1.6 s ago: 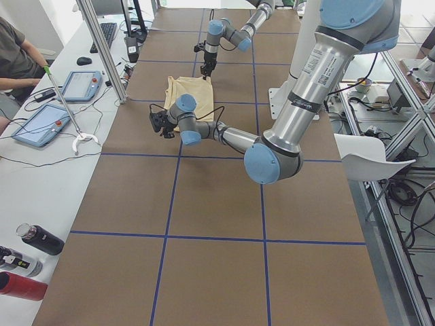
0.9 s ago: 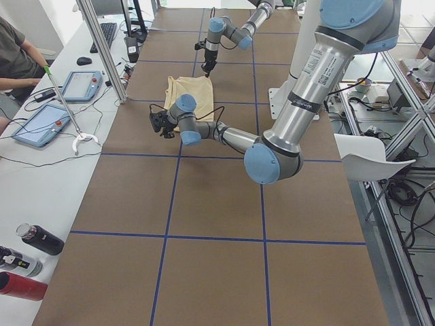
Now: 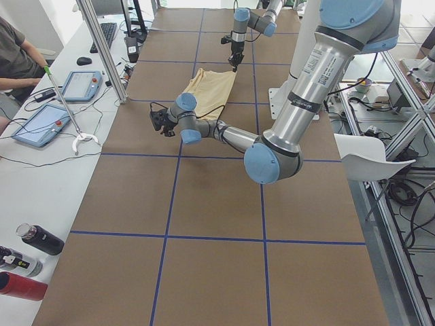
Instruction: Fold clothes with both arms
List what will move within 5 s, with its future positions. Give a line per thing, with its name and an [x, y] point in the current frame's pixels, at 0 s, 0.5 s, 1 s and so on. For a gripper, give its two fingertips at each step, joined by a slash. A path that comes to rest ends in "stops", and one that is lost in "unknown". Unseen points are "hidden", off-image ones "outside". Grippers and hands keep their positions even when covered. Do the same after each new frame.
pale yellow garment: [209, 94] [213, 94] [217, 93] [221, 93] [221, 93] [220, 94] [217, 97] [213, 100] [207, 103] [201, 105] [196, 107]
robot's left gripper: [162, 133]/[159, 126] [169, 122]/[166, 115] [190, 114]/[186, 106] [212, 120]/[207, 111] [217, 124]/[212, 115] [213, 121]/[212, 118] [201, 118]/[201, 117] [177, 116]/[177, 116] [158, 116]/[158, 116] [155, 118]/[155, 107] [160, 120]/[159, 108]
robot's right gripper: [234, 72]/[234, 72] [252, 75]/[252, 75] [248, 71]/[253, 69] [221, 55]/[231, 53] [212, 56]/[222, 54] [211, 56]/[221, 54] [211, 57]/[221, 55] [210, 57]/[220, 55] [204, 60]/[214, 58] [200, 70]/[211, 68] [208, 84]/[219, 83]

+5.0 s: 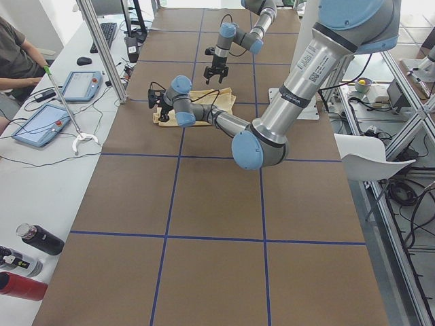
robot's left gripper: [160, 120]/[159, 108] [160, 120]/[160, 108] [161, 120]/[160, 108] [161, 120]/[160, 108] [161, 121]/[160, 108] [163, 119]/[161, 106] [175, 116]/[171, 104] stops
robot's right gripper: [207, 84]/[219, 83] [216, 91]/[228, 89] [222, 94]/[233, 91] [223, 95]/[231, 93] [226, 95]/[227, 95] [227, 93]/[227, 93] [228, 91]/[229, 91] [225, 92]/[231, 91] [224, 93]/[235, 91] stops

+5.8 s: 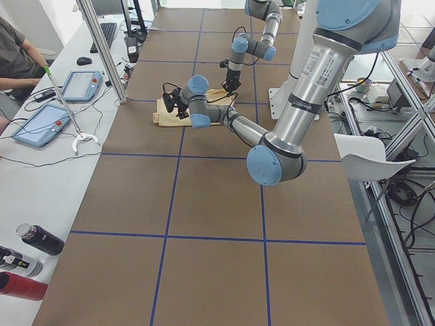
pale yellow garment: [196, 107] [196, 107] [199, 106] [204, 104] [207, 103] [207, 103] [207, 103] [207, 103] [207, 103] [210, 103] [212, 103]
robot's left gripper: [177, 116]/[173, 103] [180, 115]/[176, 103] [201, 114]/[195, 101] [230, 117]/[220, 104] [241, 122]/[231, 111] [246, 121]/[236, 111] [245, 120]/[239, 113] [245, 120]/[239, 114] [242, 116]/[242, 116] [246, 111]/[245, 111] [253, 105]/[253, 105]
robot's right gripper: [228, 96]/[229, 96] [229, 94]/[229, 94] [233, 90]/[233, 90] [240, 88]/[240, 88] [242, 88]/[242, 88] [242, 88]/[242, 88] [242, 88]/[242, 88] [242, 88]/[242, 88] [242, 88]/[242, 88] [241, 87]/[242, 87] [246, 79]/[246, 79]

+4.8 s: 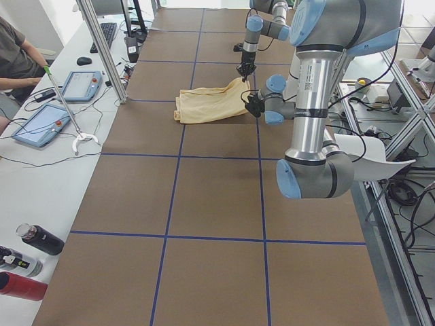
pale yellow garment: [213, 103] [210, 103] [206, 104] [204, 104] [201, 104] stops
robot's left gripper: [252, 108]/[252, 108] [251, 98]/[250, 98] [221, 94]/[221, 94] [198, 99]/[198, 99] [186, 107]/[186, 107] [174, 115]/[172, 113] [165, 120]/[159, 109] [163, 123]/[160, 110] [156, 145]/[162, 129] [143, 187]/[158, 172] [143, 224]/[162, 206]
robot's right gripper: [244, 81]/[244, 81] [247, 75]/[248, 75] [227, 72]/[227, 72] [208, 77]/[208, 77] [195, 84]/[195, 84] [183, 87]/[184, 87] [164, 79]/[174, 76] [163, 63]/[174, 59] [172, 41]/[178, 35] [182, 19]/[185, 13] [196, 7]/[196, 1]

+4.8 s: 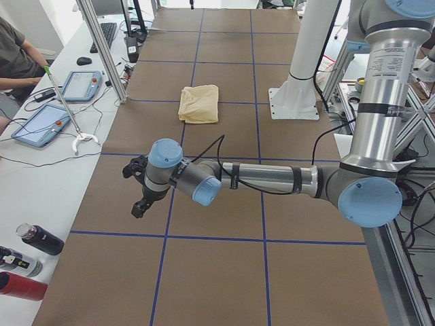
robot's left gripper: [141, 214]/[159, 198] [152, 233]/[171, 214] [161, 227]/[179, 207] [160, 220]/[174, 199] stops
robot's right gripper: [192, 10]/[193, 4] [201, 5]/outside [208, 4]/outside [211, 6]/[210, 0] [211, 6]/[210, 1] [212, 7]/[210, 1] [212, 9]/[210, 4] [212, 11]/[209, 6] stops

